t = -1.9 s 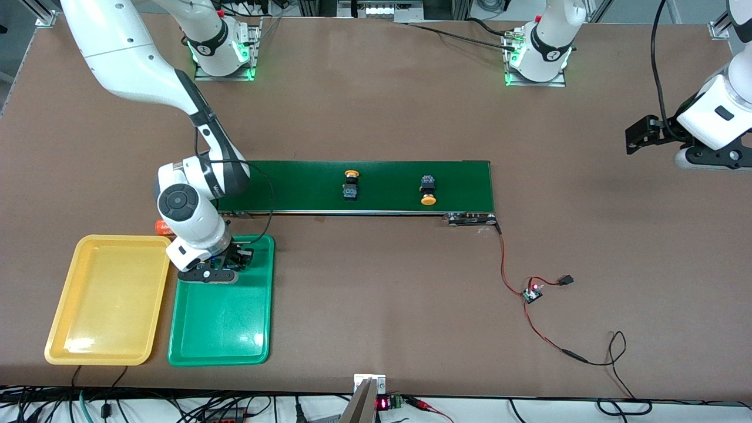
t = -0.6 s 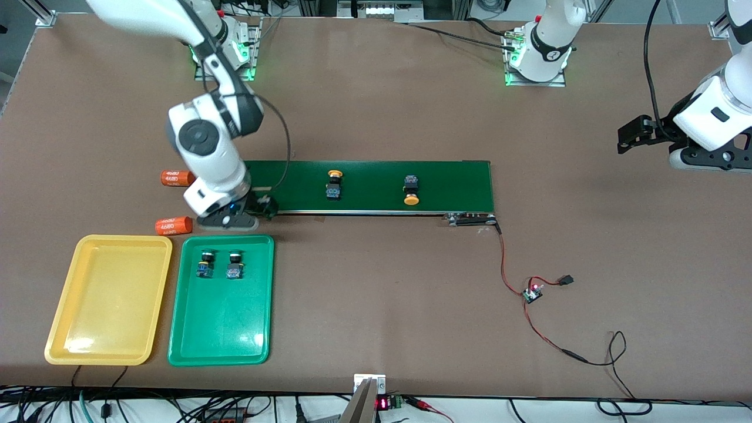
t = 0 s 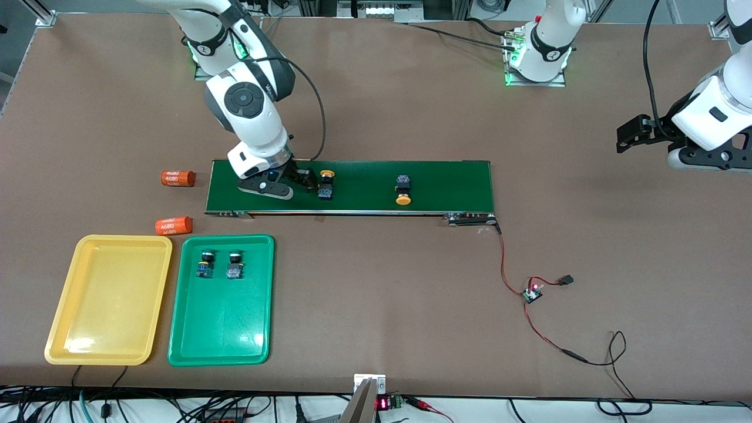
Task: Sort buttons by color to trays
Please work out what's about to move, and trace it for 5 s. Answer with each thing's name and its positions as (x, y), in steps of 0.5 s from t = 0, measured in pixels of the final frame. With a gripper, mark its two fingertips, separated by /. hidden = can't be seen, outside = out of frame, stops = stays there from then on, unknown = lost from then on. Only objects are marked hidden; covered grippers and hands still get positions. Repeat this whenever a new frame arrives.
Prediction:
yellow-capped push button: (325, 184) (318, 184) (311, 184) (304, 186) (229, 214) (147, 237) (113, 252) (95, 264) (111, 268) stops
yellow-capped push button: (403, 190) (396, 190) (389, 190) (382, 190) (375, 190) (368, 190) (361, 190) (354, 190) (347, 190) (341, 190) (333, 190)
robot's right gripper: (277, 184)/(308, 190) (295, 180)/(326, 184) (299, 184)/(326, 186) (294, 197)/(307, 198) (218, 224)/(234, 225) (142, 239)/(158, 239) (99, 258)/(115, 256) (92, 268)/(107, 266) (86, 273)/(120, 268) (120, 239)/(152, 239) (194, 202)/(226, 208)

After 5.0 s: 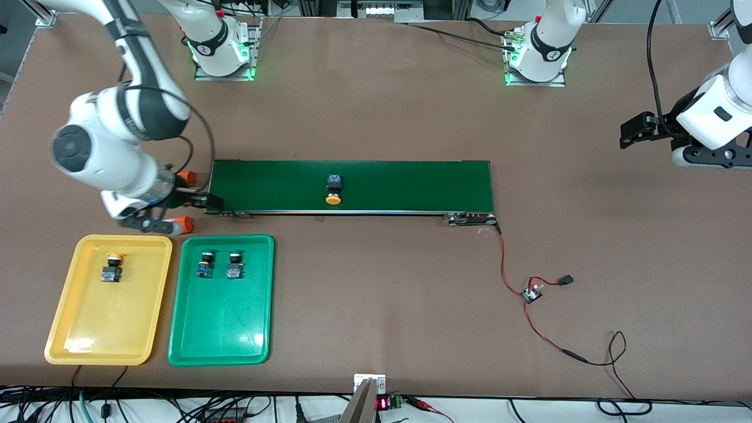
yellow-capped push button: (334, 190) (327, 190) (320, 190) (313, 190) (306, 190) (300, 190) (293, 193) (249, 213) (193, 240) (150, 255) (124, 265)
robot's right gripper: (187, 204)/(219, 210) (245, 189)/(278, 192) (263, 190)/(296, 189) (273, 192)/(306, 190) (282, 191)/(314, 189) (288, 194)/(314, 192) (288, 198)/(299, 197) (253, 217)/(265, 216) (182, 249)/(194, 247) (153, 264)/(165, 262) (116, 274)/(128, 271)

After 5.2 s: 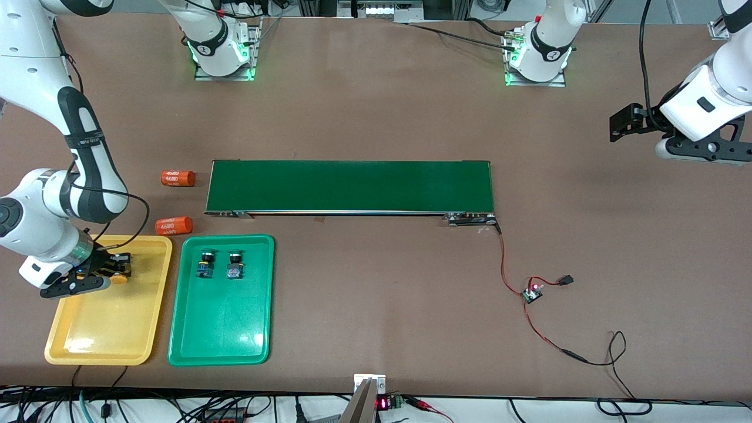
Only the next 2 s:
yellow-capped push button: (119, 268) (132, 276) stops
robot's right gripper: (116, 276)/(128, 273) (110, 280)/(139, 274) (91, 253)/(130, 250) (65, 173)/(113, 169) (77, 148)/(124, 145)

